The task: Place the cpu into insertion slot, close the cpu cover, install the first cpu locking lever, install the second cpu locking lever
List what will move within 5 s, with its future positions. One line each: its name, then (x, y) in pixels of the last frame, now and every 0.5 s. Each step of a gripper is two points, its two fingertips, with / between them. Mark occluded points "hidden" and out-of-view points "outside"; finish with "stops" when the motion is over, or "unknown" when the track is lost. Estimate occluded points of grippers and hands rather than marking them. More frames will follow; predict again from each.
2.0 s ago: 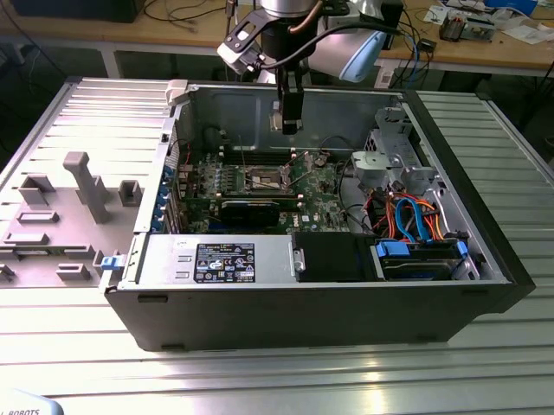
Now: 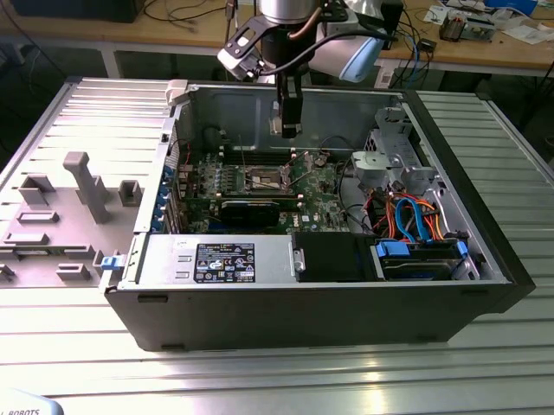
gripper: (288, 137)/(285, 120) (288, 138)/(285, 121) (286, 141)/(284, 124) (285, 142)/(283, 125) (285, 143)/(283, 126) (285, 143)/(283, 126) (285, 144)/(283, 127) stops

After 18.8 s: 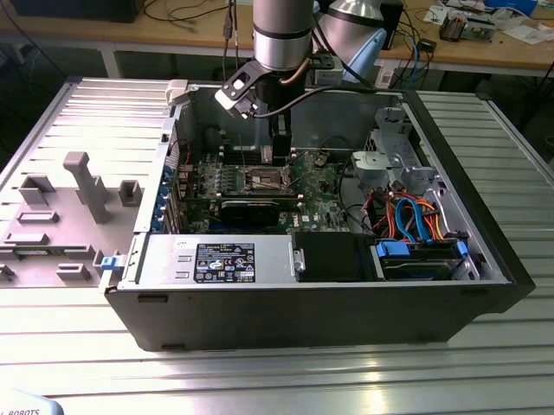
cpu chip: (280, 159) (277, 159) (274, 160) (272, 161) (270, 163) (269, 165) (268, 166) stops
gripper: (278, 165)/(276, 148) (276, 165)/(274, 149) (272, 166)/(270, 149) (272, 166)/(270, 150) (271, 167)/(268, 150) (268, 170)/(266, 154) stops

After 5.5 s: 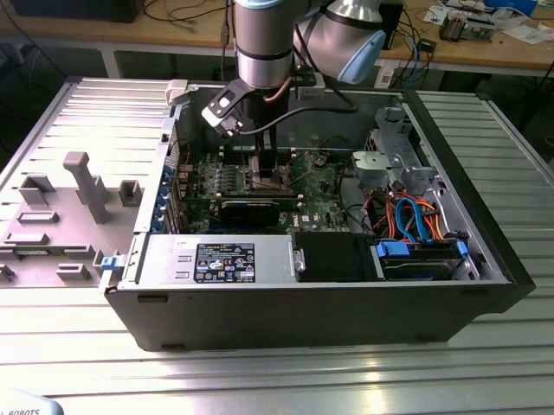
gripper: (265, 176)/(263, 159) (265, 179)/(263, 163) (265, 181)/(264, 164) (266, 182)/(265, 166) (265, 185)/(265, 168) (265, 187)/(265, 171) stops

